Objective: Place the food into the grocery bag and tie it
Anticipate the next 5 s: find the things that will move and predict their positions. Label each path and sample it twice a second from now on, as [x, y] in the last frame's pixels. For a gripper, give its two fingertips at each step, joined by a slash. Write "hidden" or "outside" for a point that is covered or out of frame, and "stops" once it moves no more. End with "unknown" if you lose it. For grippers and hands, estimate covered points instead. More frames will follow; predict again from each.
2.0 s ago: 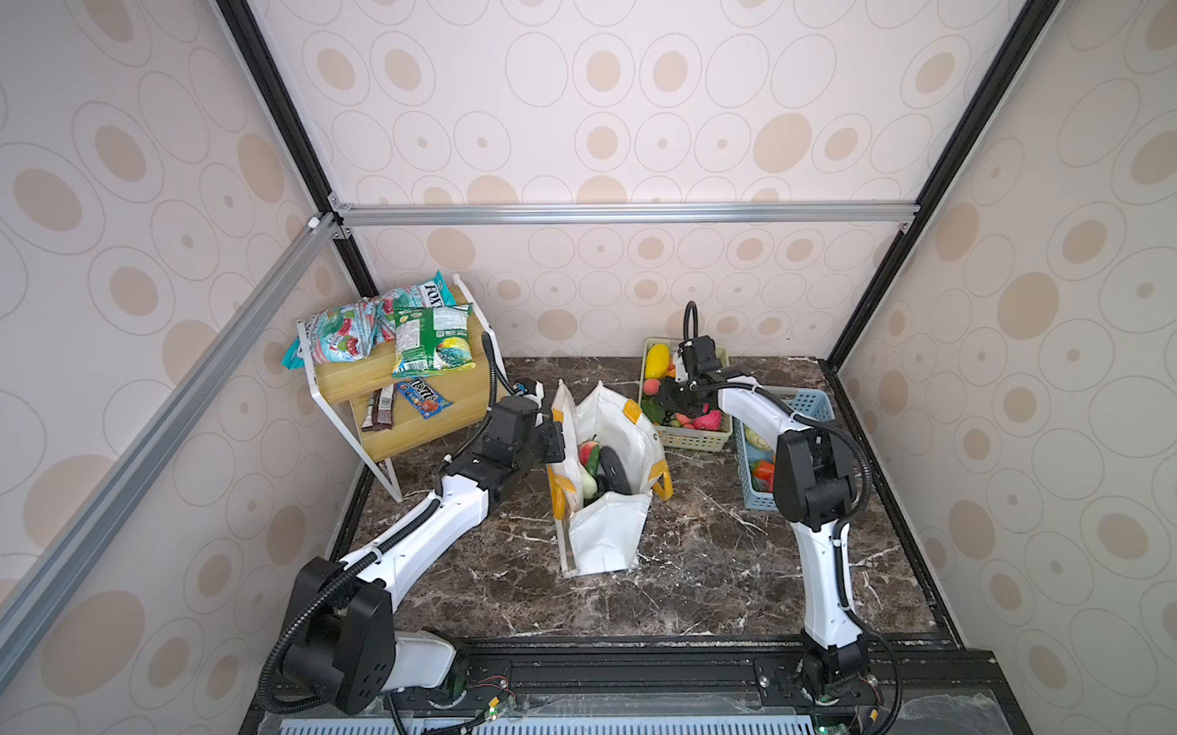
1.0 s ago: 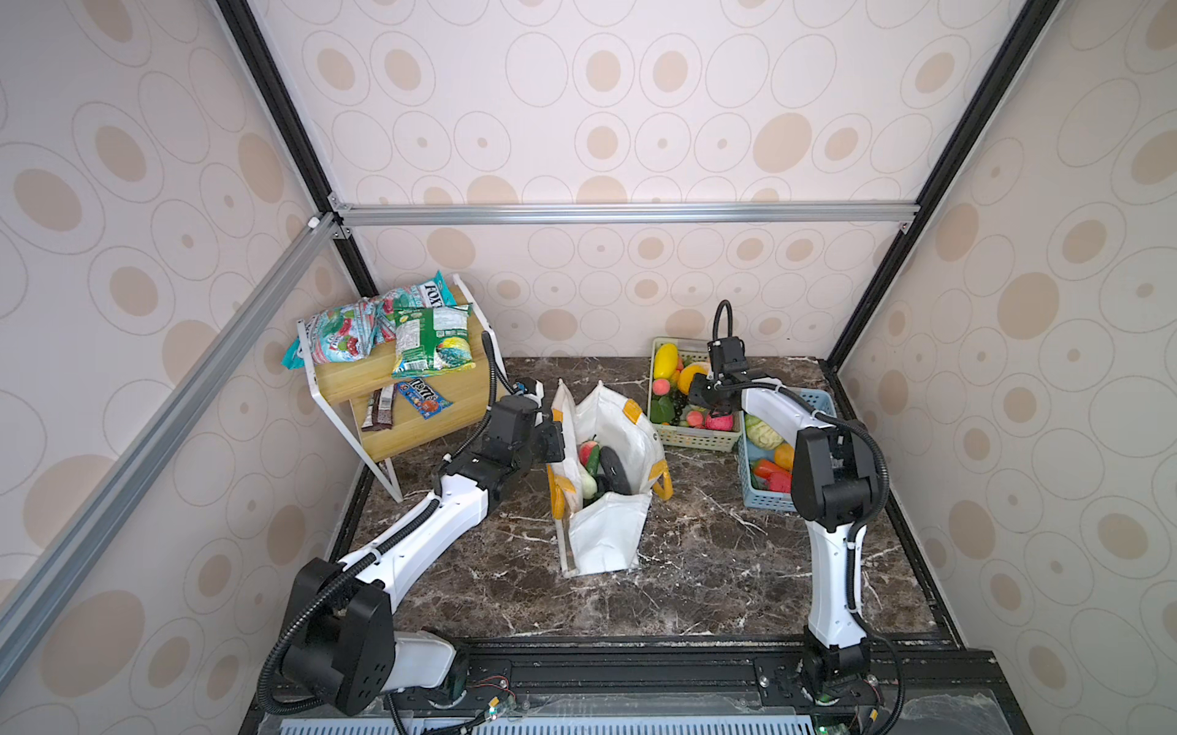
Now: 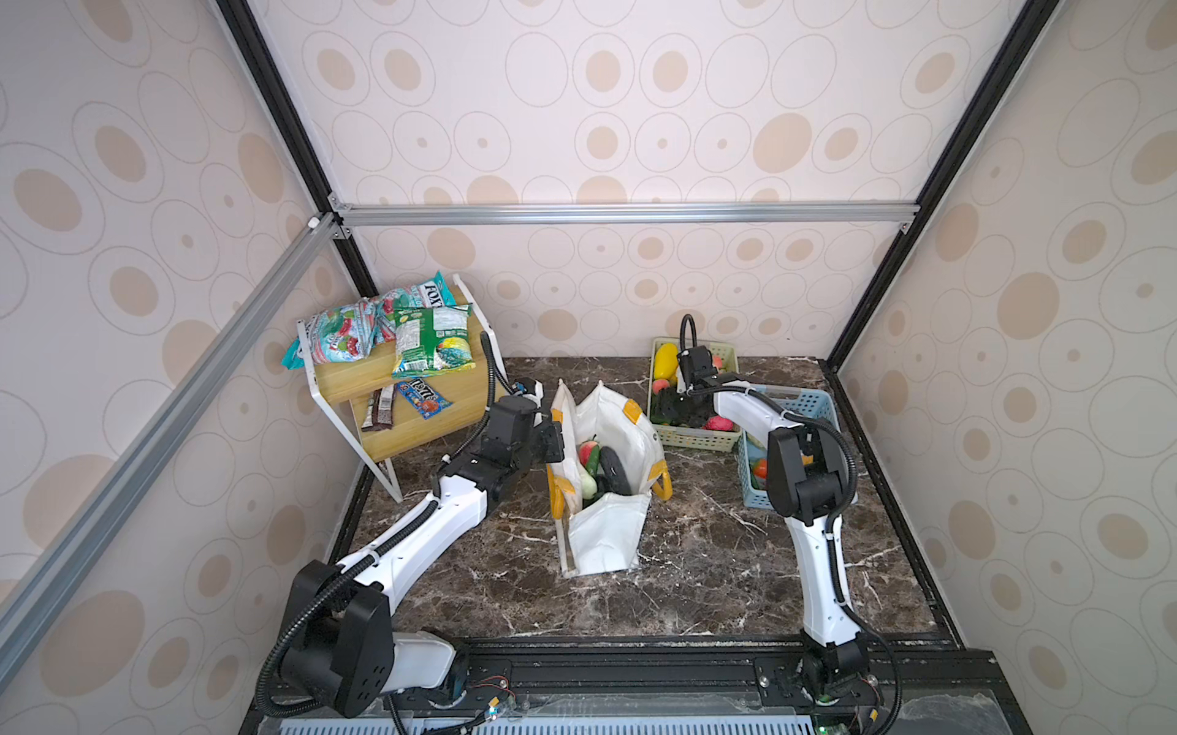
leafy green vegetable: [666, 408] [666, 408] [667, 407] [671, 402] [676, 393] [681, 384] [684, 378] [688, 372] [690, 367] stops
robot's right gripper: [654, 411]/[678, 418] [651, 413]/[677, 420] [656, 414]/[671, 418] [664, 405]/[676, 409] [667, 398]/[678, 402] [669, 388]/[681, 391] [672, 378]/[684, 381] [674, 376]/[686, 380] [676, 373]/[688, 377] stops

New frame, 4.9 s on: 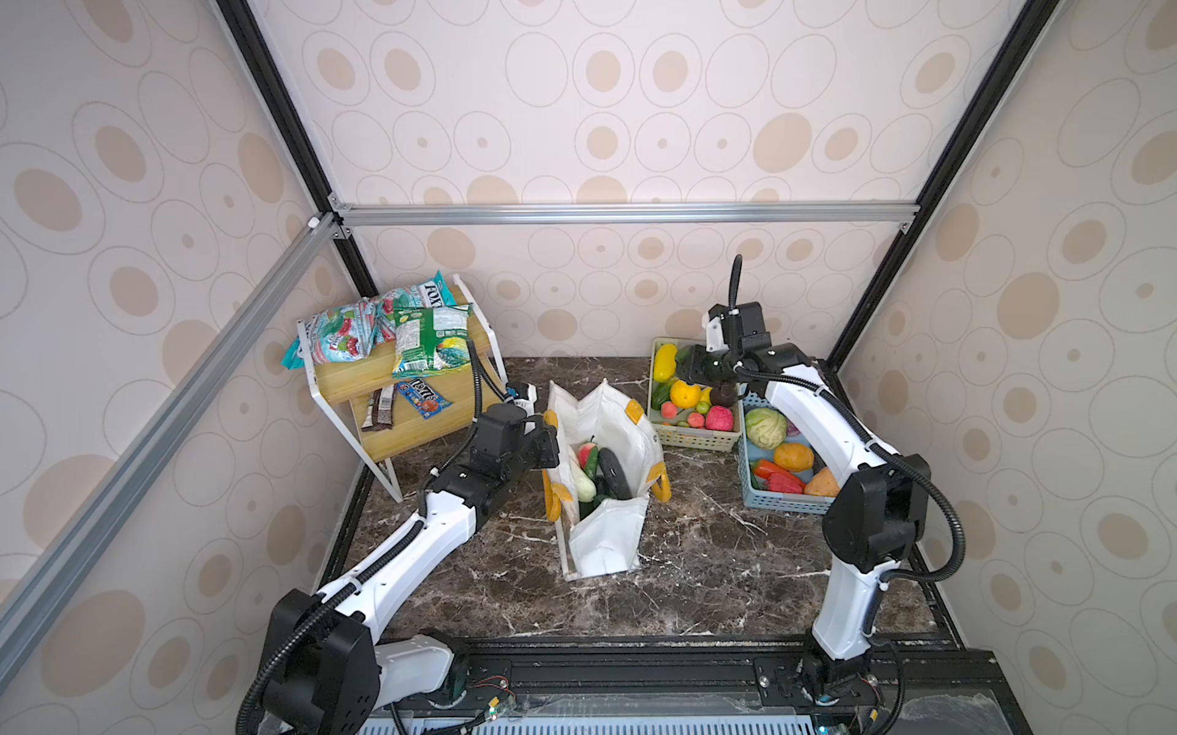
leafy green vegetable: [690, 362] [675, 360] [658, 362] [645, 371] [635, 384] [617, 399] [601, 425] [590, 463] [588, 480] stops
robot's right gripper: [678, 367]/[690, 370] [661, 364]/[675, 365] [645, 367]/[658, 367] [634, 379]/[648, 378] [621, 391]/[635, 389] [608, 403]/[622, 399] [586, 437]/[598, 433] [580, 468]/[594, 465] [577, 479]/[604, 471] [607, 445]/[639, 435] [675, 454]/[700, 458]

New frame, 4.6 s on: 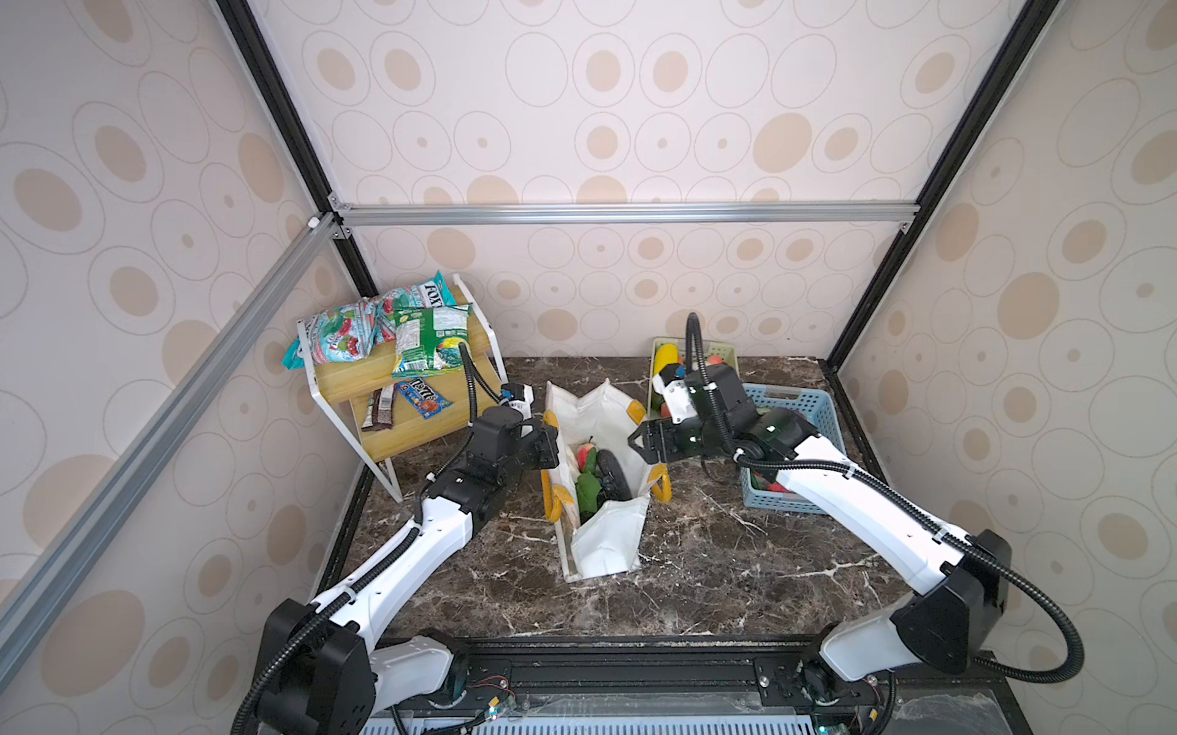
robot's left gripper: [557, 431]/[557, 431] [557, 431]/[557, 431] [557, 431]/[557, 431] [555, 432]/[556, 432] [522, 437]/[554, 430] [504, 484]/[527, 472] [538, 499]/[552, 491] [520, 481]/[522, 479] [536, 377]/[537, 376] [607, 371]/[609, 371] [601, 368]/[618, 364]
robot's right gripper: [629, 440]/[660, 433] [669, 457]/[692, 461] [648, 481]/[663, 488] [653, 481]/[655, 482] [682, 450]/[686, 451] [689, 453]/[692, 454] [690, 446]/[693, 447] [699, 425]/[703, 426] [643, 400]/[647, 398] [592, 417]/[594, 416] [590, 392]/[591, 391]

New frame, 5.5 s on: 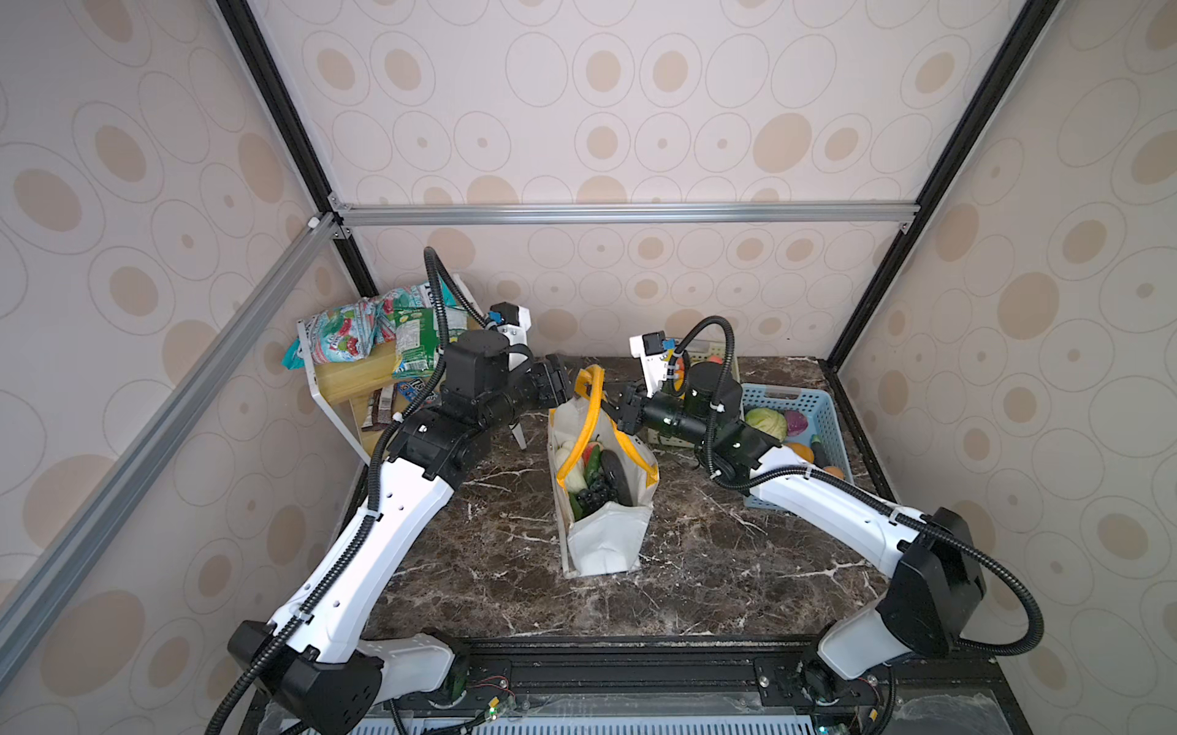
white grocery bag with yellow handles: [603, 483] [603, 483] [603, 484] [602, 484] [601, 484] [596, 489] [582, 500] [571, 502] [569, 497] [579, 479] [595, 479]
leafy green vegetable: [588, 492] [588, 492] [588, 492] [588, 492] [588, 493] [583, 497] [571, 503] [559, 502] [556, 499] [576, 487] hidden
robot's left gripper: [554, 369]/[582, 362] [571, 384]/[595, 377] [583, 385]/[591, 382] [590, 386]/[591, 385] [589, 385]/[591, 385] [598, 383]/[599, 383] [610, 382]/[611, 382] [604, 378]/[606, 378] [599, 376]/[601, 375] [545, 389]/[546, 388] [528, 444]/[529, 443]
robot's right gripper: [589, 389]/[590, 388] [584, 395]/[586, 394] [575, 408]/[578, 405] [605, 414]/[614, 405] [616, 424]/[624, 415] [588, 458]/[586, 437] [579, 468]/[573, 437] [550, 452]/[556, 425] [549, 425]/[553, 418] [608, 427]/[609, 427] [677, 430]/[678, 431]

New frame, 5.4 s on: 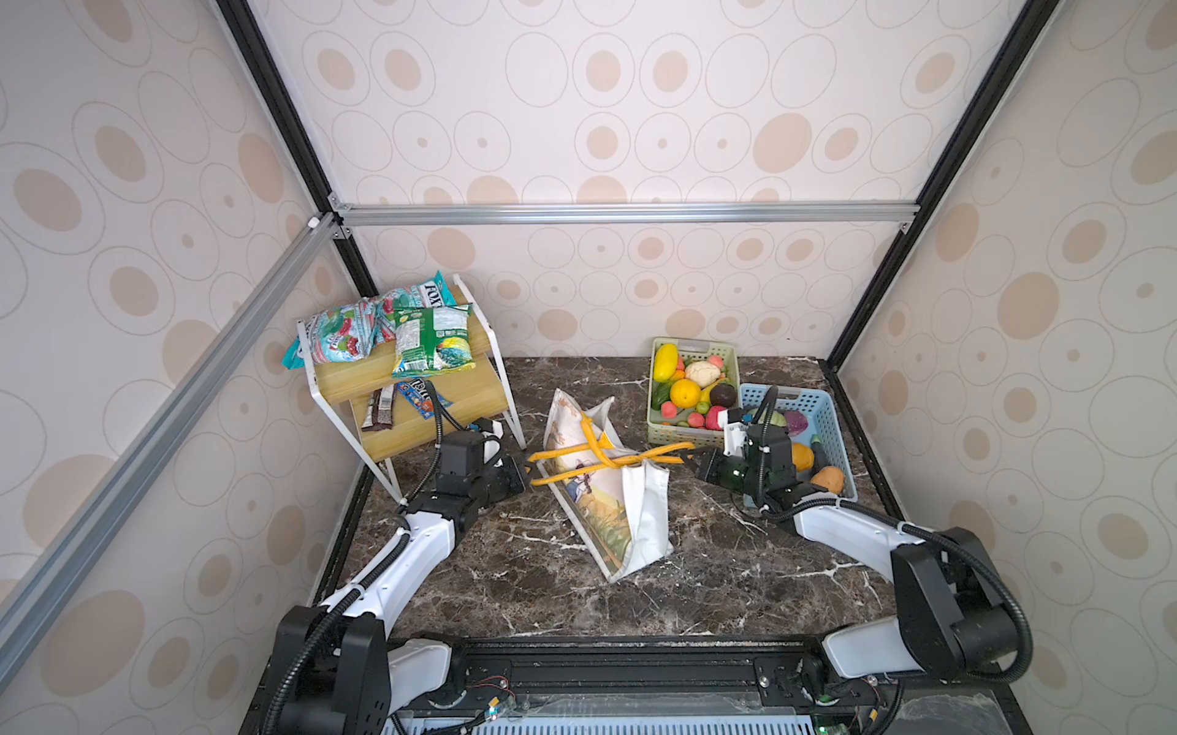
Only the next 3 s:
robot's left gripper: [529, 467]/[530, 466] [520, 473]/[527, 469] [480, 443]/[509, 430] [458, 466]/[501, 450] [443, 473]/[488, 465] [440, 469]/[486, 463] [439, 462]/[486, 456]
robot's right gripper: [687, 455]/[688, 455] [685, 456]/[689, 458] [701, 447]/[722, 453] [732, 443]/[768, 453] [763, 466]/[808, 473] [752, 454]/[794, 457] [750, 455]/[792, 456]

